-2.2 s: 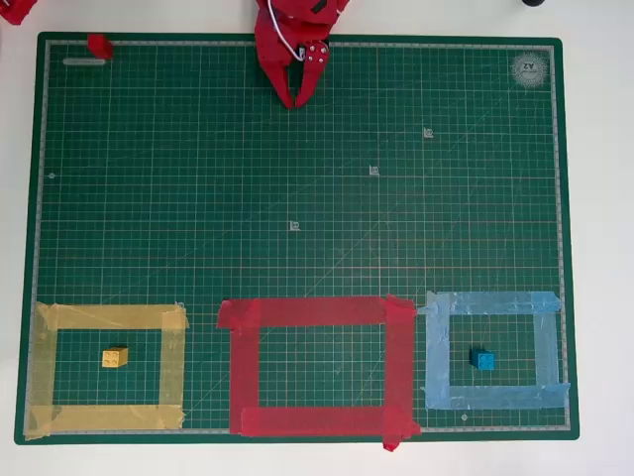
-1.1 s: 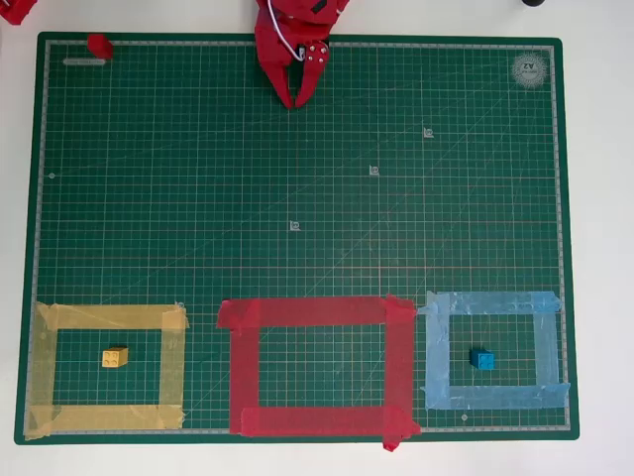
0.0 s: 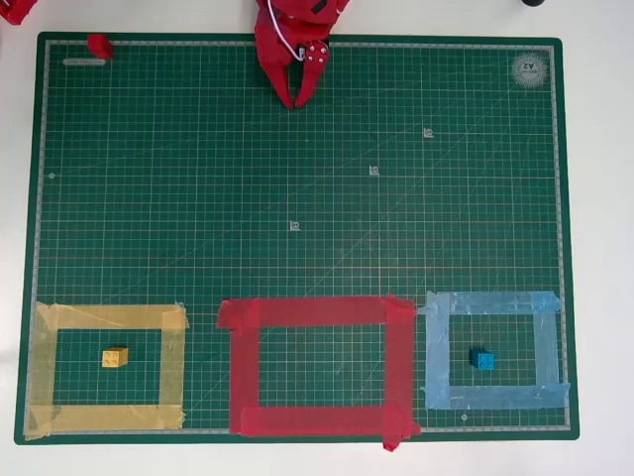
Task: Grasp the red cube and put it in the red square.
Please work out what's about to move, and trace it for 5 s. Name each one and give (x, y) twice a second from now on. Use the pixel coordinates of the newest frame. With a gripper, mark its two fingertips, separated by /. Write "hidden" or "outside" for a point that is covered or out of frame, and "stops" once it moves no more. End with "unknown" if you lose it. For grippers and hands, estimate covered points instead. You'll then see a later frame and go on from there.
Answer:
gripper: (292, 108)/(294, 108) (292, 108)/(294, 108) (292, 104)/(293, 105) (109, 99)/(110, 99) outside (87, 10)/(87, 13) (77, 8)/(78, 19) (90, 26)/(93, 47) (89, 25)/(91, 47) (86, 28)/(87, 50) (91, 31)/(92, 52)

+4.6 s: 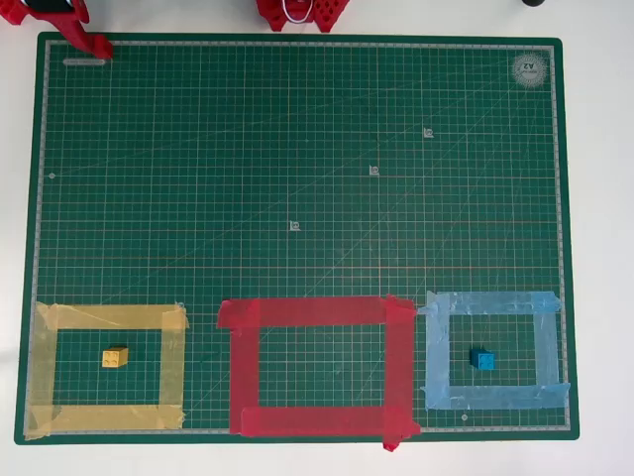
red cube: (100, 46) (100, 45) (100, 45) (100, 45) (100, 45) (102, 49) hidden hidden hidden hidden (307, 333)
gripper: (87, 29)/(89, 51) (88, 31)/(90, 52) (93, 36)/(95, 57) (96, 37)/(98, 59) (109, 49)/(113, 70) (109, 49)/(111, 59) (66, 94)/(70, 105) (150, 264)/(159, 271) (317, 282)/(329, 286) (319, 308)/(330, 311) (306, 330)/(317, 334)

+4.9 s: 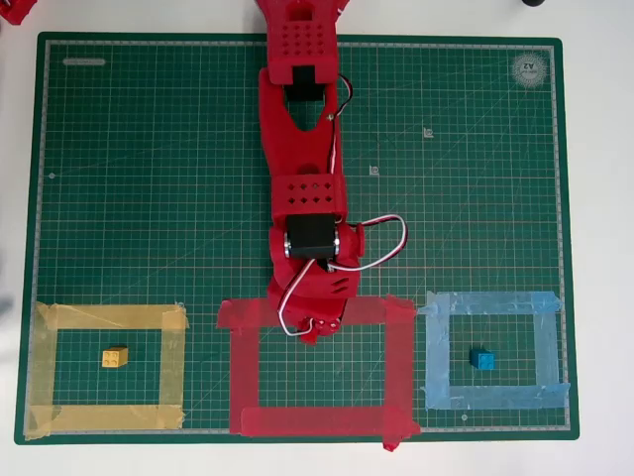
gripper: (306, 330)/(317, 333) (302, 330)/(313, 334) (300, 330)/(311, 334) (300, 330)/(314, 335) (300, 330)/(316, 336) (300, 332)/(316, 337) (300, 348)/(316, 353) (294, 349)/(310, 355) (284, 372)/(302, 378) (291, 350)/(292, 351) (310, 313)/(311, 313)

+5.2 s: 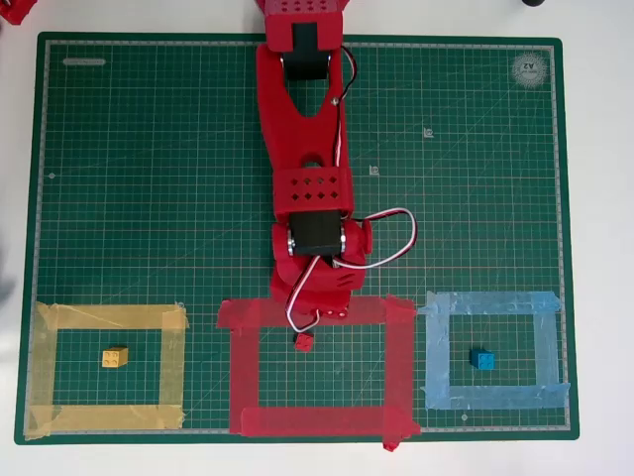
red cube: (303, 341) (304, 342) (303, 344) (301, 349) (301, 350) stops
gripper: (310, 310)/(311, 311) (309, 325)/(310, 326) (305, 336)/(306, 336) (300, 344)/(301, 344) (300, 342)/(301, 342) (306, 333)/(307, 333) (306, 338)/(307, 339) (306, 344)/(307, 344) (309, 325)/(310, 325) (317, 184)/(318, 184) (294, 139)/(295, 139)

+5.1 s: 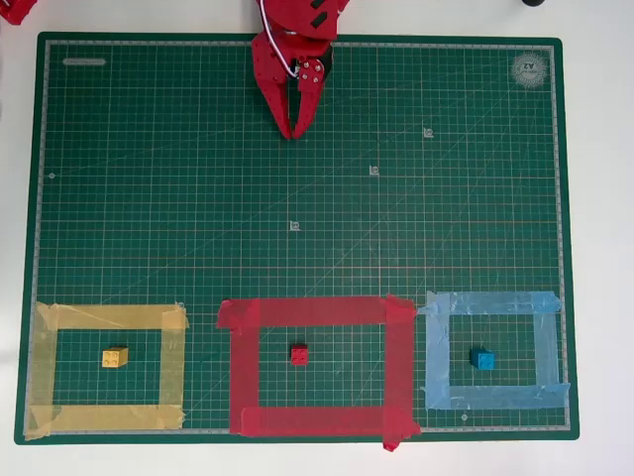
gripper: (292, 139)/(293, 139) (292, 116)/(293, 116) (292, 109)/(293, 109) stops

